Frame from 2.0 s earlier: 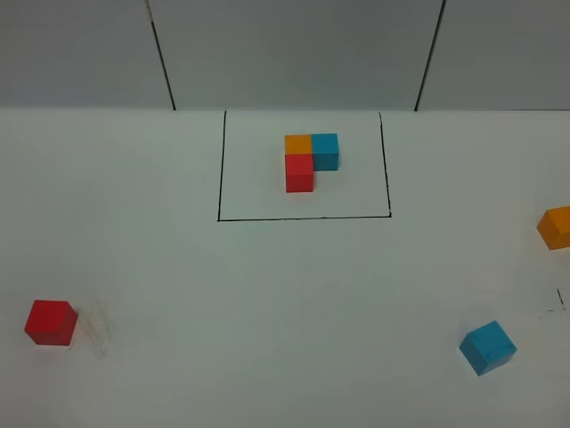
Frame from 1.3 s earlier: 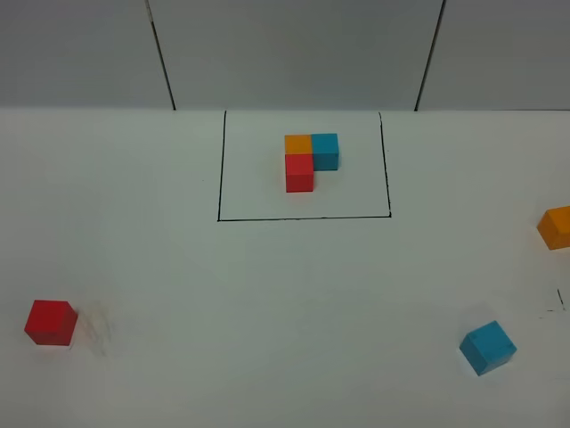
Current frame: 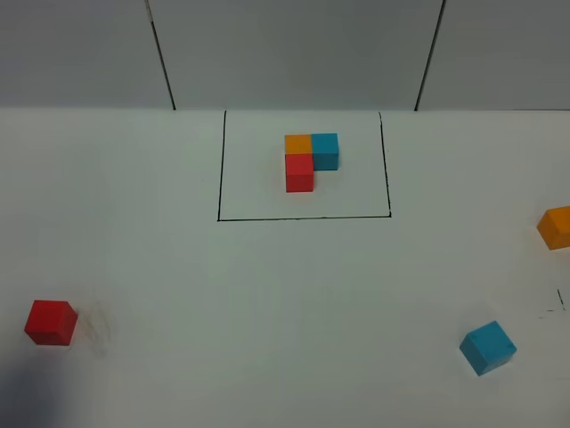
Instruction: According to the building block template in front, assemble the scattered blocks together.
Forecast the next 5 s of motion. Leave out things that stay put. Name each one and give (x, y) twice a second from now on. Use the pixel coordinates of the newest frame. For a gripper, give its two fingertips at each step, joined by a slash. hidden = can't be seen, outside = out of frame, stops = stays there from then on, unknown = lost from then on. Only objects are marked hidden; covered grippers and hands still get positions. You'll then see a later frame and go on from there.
red block: (51, 323) (51, 323) (51, 323) (51, 323) (51, 323) (48, 317) (205, 281) (264, 309) (293, 331) stops
left gripper: outside (39, 309)/(0, 308) (51, 312)/(0, 311) (63, 311)/(1, 313) (72, 319)/(5, 324) (66, 315)/(23, 309) (207, 269)/(202, 296) (266, 295)/(262, 325) (296, 309)/(291, 348) (240, 242)/(242, 297) (142, 166)/(155, 204)

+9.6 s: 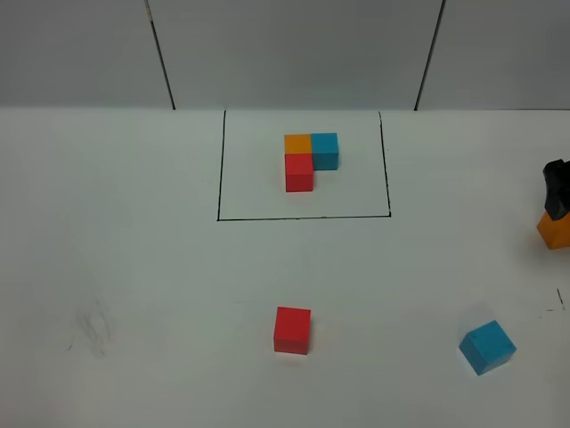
orange block: (558, 227) (558, 227) (558, 227) (558, 227) (558, 218) (523, 147) (379, 208) (327, 238) (305, 259) (300, 278) (300, 284)
right gripper: (552, 215)/(568, 185) (543, 224)/(568, 194) (533, 233)/(568, 203) (523, 242)/(568, 212) (545, 230)/(568, 210) (503, 156)/(546, 146) (356, 219)/(402, 212) (304, 250)/(349, 246) (283, 270)/(325, 268) (279, 289)/(320, 289) (280, 295)/(320, 295)

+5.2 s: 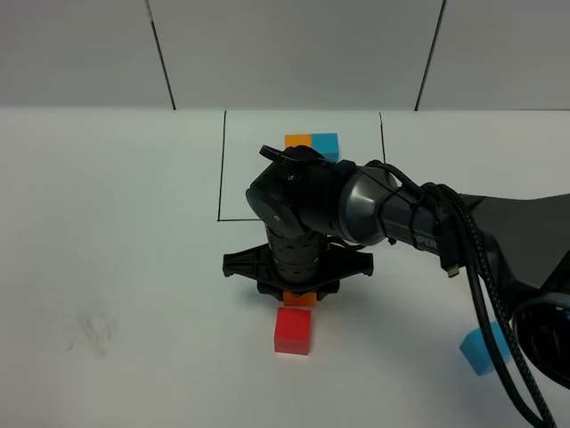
orange block: (300, 285) (298, 286) (297, 293) (297, 300) stops
right gripper: (280, 296)/(320, 296) (277, 297)/(318, 297) (277, 304)/(318, 305) (277, 311)/(317, 313) (277, 313)/(317, 314) (274, 313)/(319, 313) (262, 306)/(331, 301) (333, 261)/(398, 250) (483, 198)/(508, 184) (561, 198)/(568, 180) (549, 280)/(568, 256)

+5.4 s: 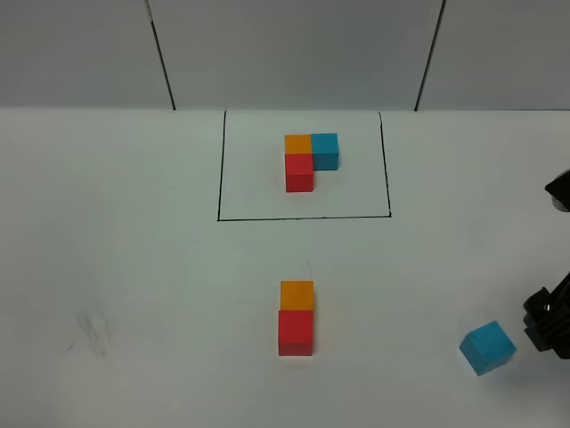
blue block: (488, 348) (488, 348) (488, 348) (488, 348) (488, 348) (487, 347) (484, 342) (462, 320) (407, 290) (361, 285) (349, 292)
right gripper: (540, 346)/(568, 317) (501, 345)/(524, 297) (483, 346)/(508, 296) (479, 353)/(505, 304) (475, 364)/(503, 316) (474, 375)/(500, 328) (474, 366)/(495, 325) (458, 339)/(471, 306) (409, 311)/(415, 276) (369, 306)/(368, 271) (356, 312)/(355, 277)

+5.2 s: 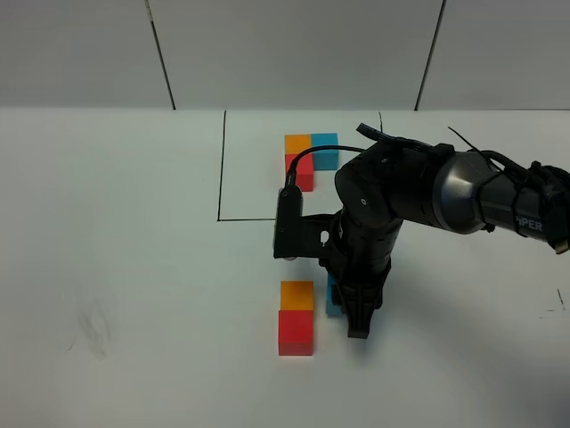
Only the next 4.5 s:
blue block: (344, 294) (337, 295) (333, 298) (331, 301) stops
right gripper: (351, 314)/(350, 279) (345, 315)/(343, 280) (342, 318)/(340, 283) (340, 321)/(338, 285) (339, 322)/(338, 286) (340, 334)/(339, 275) (415, 272)/(430, 213) outside outside outside

